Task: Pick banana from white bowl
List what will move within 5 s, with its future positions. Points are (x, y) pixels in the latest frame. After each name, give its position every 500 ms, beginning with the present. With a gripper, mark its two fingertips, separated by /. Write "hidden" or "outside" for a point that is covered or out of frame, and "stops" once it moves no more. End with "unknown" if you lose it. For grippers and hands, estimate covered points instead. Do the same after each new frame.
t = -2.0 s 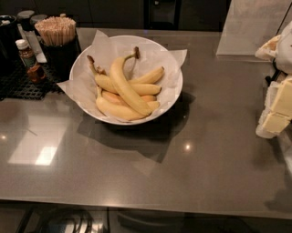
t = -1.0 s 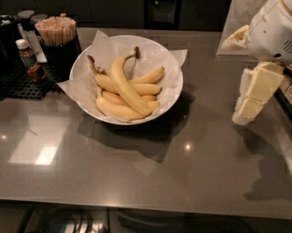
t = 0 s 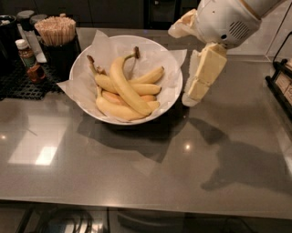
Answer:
robot gripper: (188, 102)/(169, 32) (157, 112)/(148, 47) (155, 111)/(146, 46) (146, 105)/(142, 41) (136, 99)/(137, 38) (127, 95)/(132, 38) (122, 99)/(130, 43) (116, 103)/(128, 49) (114, 101)/(125, 55) (113, 98)/(122, 60) (114, 101)/(125, 55)

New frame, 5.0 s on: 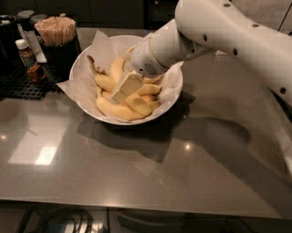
robot gripper: (114, 101)/(125, 55) (113, 104)/(126, 57) (112, 106)/(128, 59) (107, 112)/(122, 64) (96, 126)/(101, 76) (97, 116)/(100, 66) (99, 99)/(104, 46) (103, 95)/(112, 43) (104, 105)/(115, 53) (110, 113)/(126, 65) (110, 114)/(128, 69)

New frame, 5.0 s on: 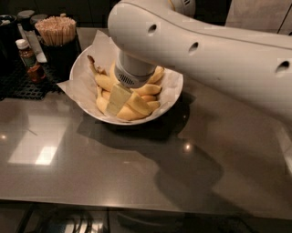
long curved yellow banana: (125, 85) (125, 85) (125, 85) (127, 85) (129, 83) (130, 81) (129, 81) (120, 88) (104, 93) (92, 98) (89, 99)
robot gripper: (110, 114)/(128, 69) (109, 113)/(129, 70) (116, 111)/(136, 73) (122, 111)/(143, 77) (128, 106)/(145, 81) (133, 102)/(145, 84) (133, 101)/(144, 84) (127, 108)/(137, 87) (117, 114)/(126, 86) (111, 122)/(115, 86) (109, 125)/(112, 86)

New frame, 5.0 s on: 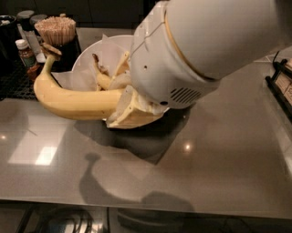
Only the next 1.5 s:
long curved yellow banana: (89, 99) (119, 74) (150, 58) (172, 52)
robot gripper: (109, 125)/(112, 86) (143, 97)/(144, 61) (177, 79)/(174, 47) (200, 71)/(194, 41)

